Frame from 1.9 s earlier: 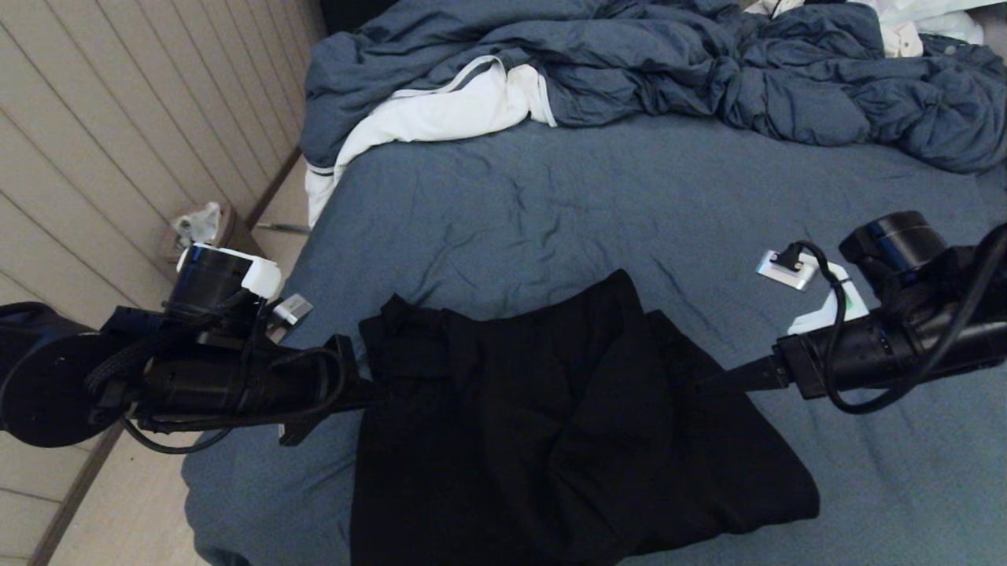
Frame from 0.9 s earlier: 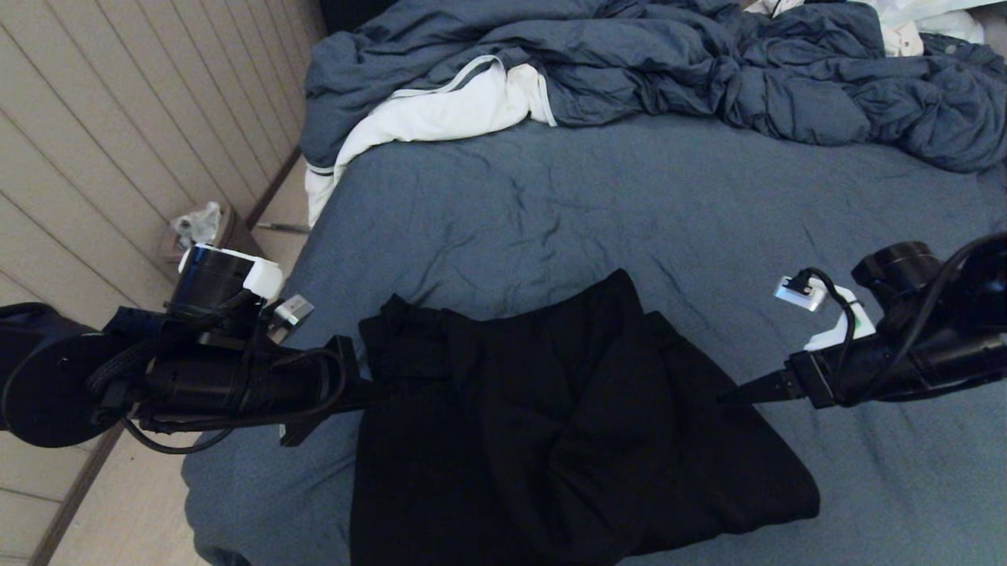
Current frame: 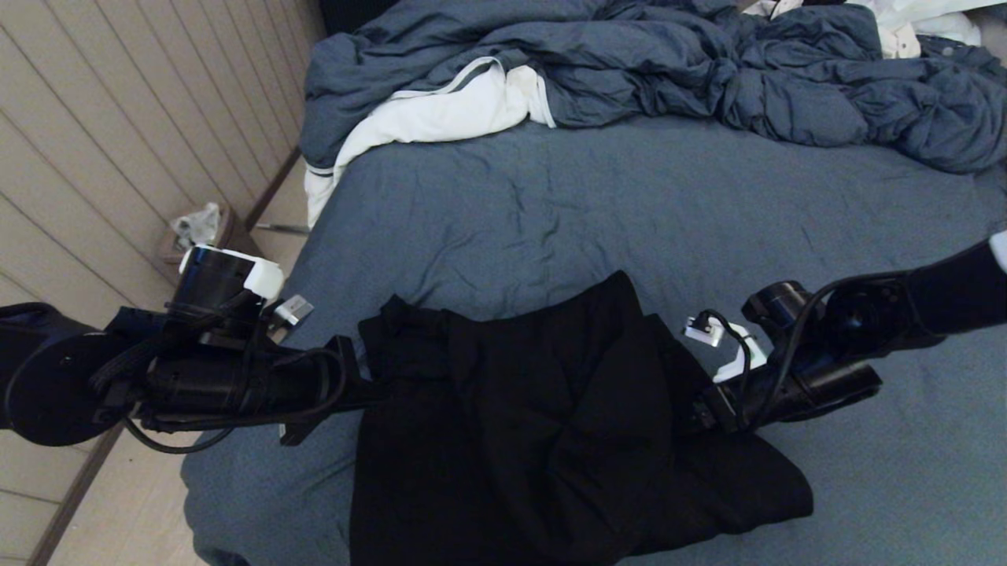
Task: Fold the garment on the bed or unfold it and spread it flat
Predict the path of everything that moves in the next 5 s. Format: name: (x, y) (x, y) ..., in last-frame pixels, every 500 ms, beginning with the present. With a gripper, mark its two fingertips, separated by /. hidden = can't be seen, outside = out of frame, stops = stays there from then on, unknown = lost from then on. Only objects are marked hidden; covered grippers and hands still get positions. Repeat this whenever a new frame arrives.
black hoodie: (548, 439) (546, 439) (554, 434) (614, 413) (668, 389) (637, 374) (574, 364) (549, 378) (536, 386) stops
robot's right gripper: (648, 449)/(676, 439) (649, 452)/(663, 447) (658, 443)/(663, 442) (728, 390)/(733, 392) (790, 353)/(796, 355) (683, 301)/(688, 302) (542, 335)/(550, 332) (507, 363)/(515, 358) (469, 415)/(478, 408) (456, 436)/(484, 413) (438, 431)/(488, 391)

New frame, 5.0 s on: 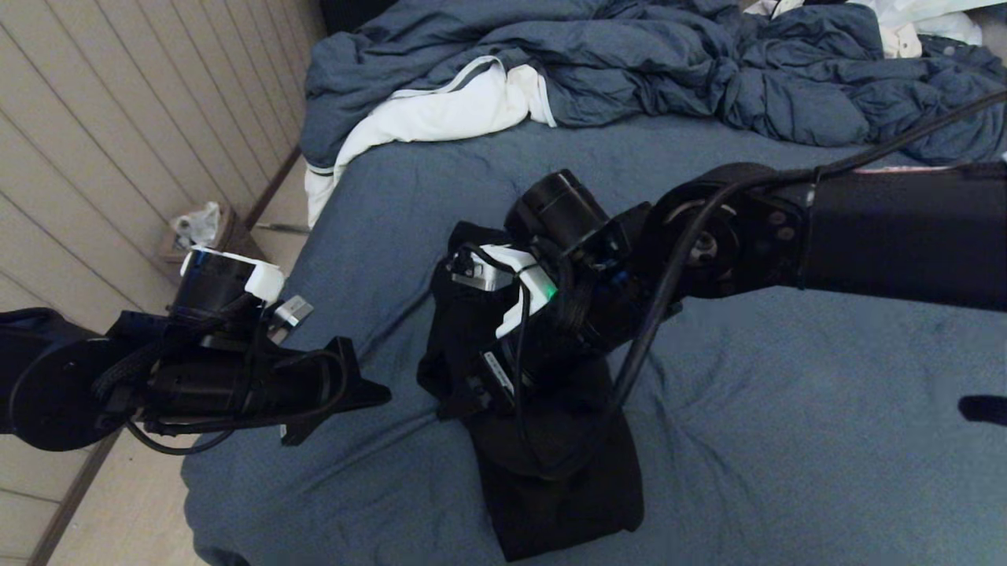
black hoodie: (533, 393) (527, 397) (501, 405) stops
robot's left gripper: (388, 398)/(389, 397) (389, 400)/(390, 399) (389, 402)/(390, 401) (390, 395)/(391, 394) (391, 345)/(392, 344) (429, 276)/(430, 275) (497, 332)/(499, 332) (495, 401)/(496, 401) (558, 434)/(560, 434) (567, 460)/(568, 460) (563, 432)/(564, 431)
robot's right gripper: (438, 431)/(488, 391) (425, 401)/(488, 354) (416, 364)/(486, 318) (441, 352)/(487, 328) (488, 325)/(548, 310) (588, 285)/(645, 282) (610, 240)/(666, 240) (602, 253)/(658, 252) (596, 258)/(653, 257) stops

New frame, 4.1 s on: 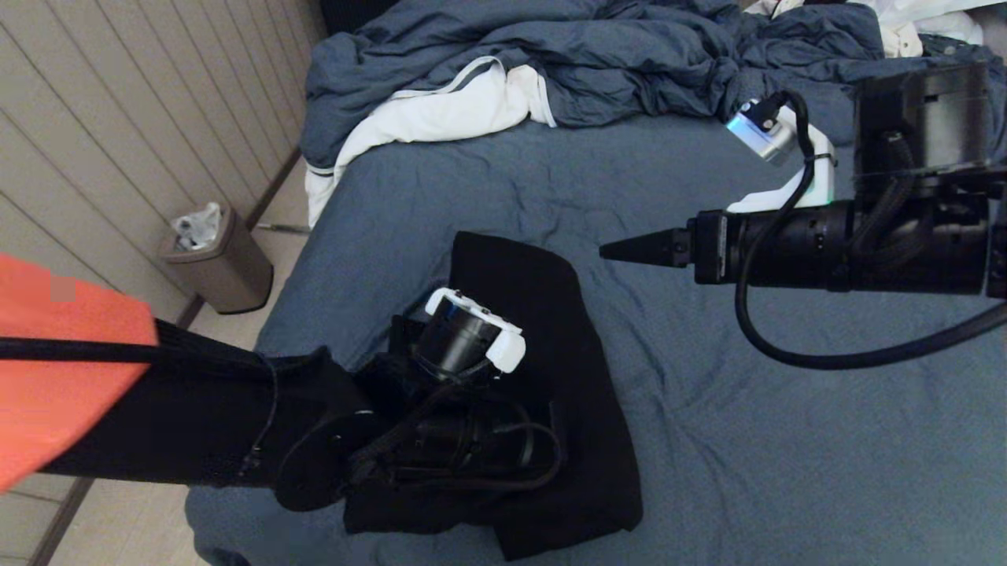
robot's left gripper: (566, 448)/(568, 447) (566, 459)/(567, 459) (562, 415)/(564, 414) (517, 315)/(519, 315) (488, 318)/(489, 317) (489, 351)/(490, 350) (489, 356)/(491, 355) (484, 307)/(485, 306) (456, 250)/(458, 250) (383, 228)/(384, 227) (157, 292)/(159, 291)
robot's right gripper: (599, 256)/(655, 256) (600, 258)/(654, 259) (600, 260)/(654, 260) (598, 262)/(652, 262) (602, 258)/(655, 258) (600, 260)/(652, 261) (600, 260)/(652, 261) (600, 260)/(652, 261) (607, 272)/(651, 268) (634, 269)/(636, 269) (668, 259)/(669, 259)

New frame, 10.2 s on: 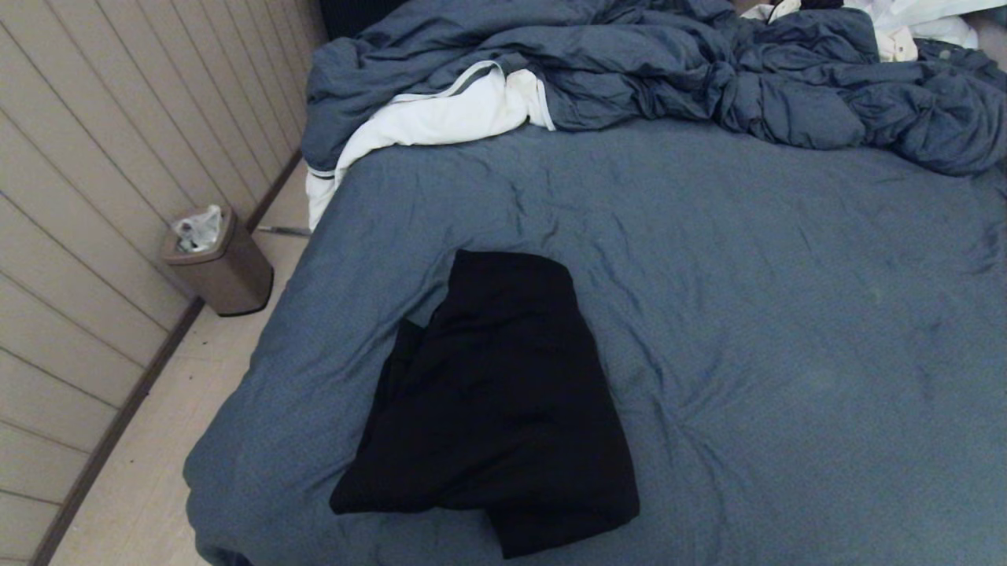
robot's right gripper: outside outside outside outside (784, 216)/(787, 216) (617, 285)/(619, 284) (520, 375)/(523, 373) (459, 417)/(504, 381) (436, 447)/(495, 389) (440, 445)/(495, 387) (476, 408)/(484, 400)

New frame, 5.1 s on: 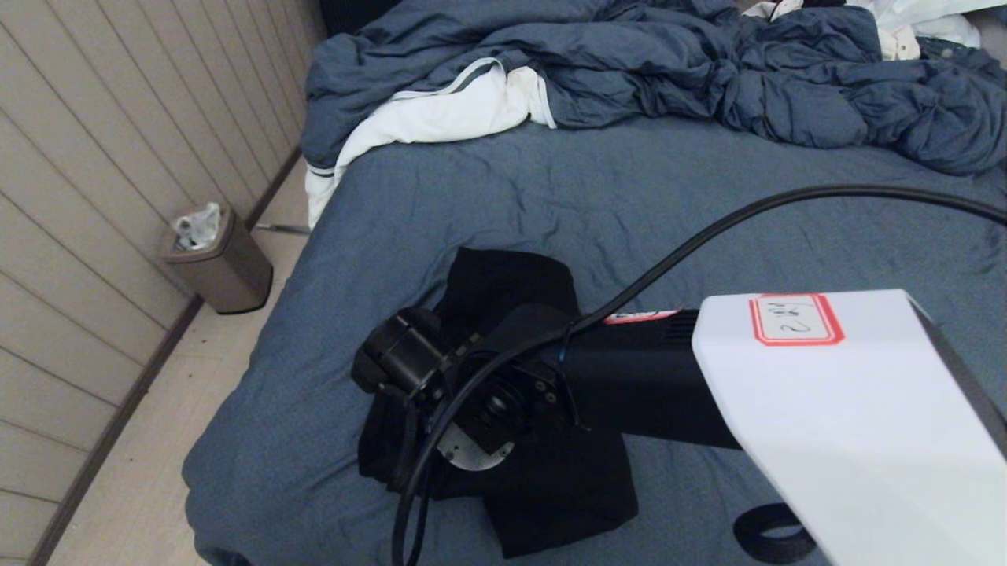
black hoodie: (503, 401) (515, 390) (552, 368) (588, 368) (624, 368) (654, 369) (658, 376) stops
robot's right gripper: (479, 405)/(481, 402) (489, 369)/(492, 367) (609, 287)/(613, 286) (707, 319)/(711, 318) (753, 348)/(756, 348) (801, 394)/(805, 395) (787, 409)/(791, 410) (788, 411)/(791, 411) (792, 409)/(795, 410) (801, 404)/(805, 405) (800, 407)/(803, 408)

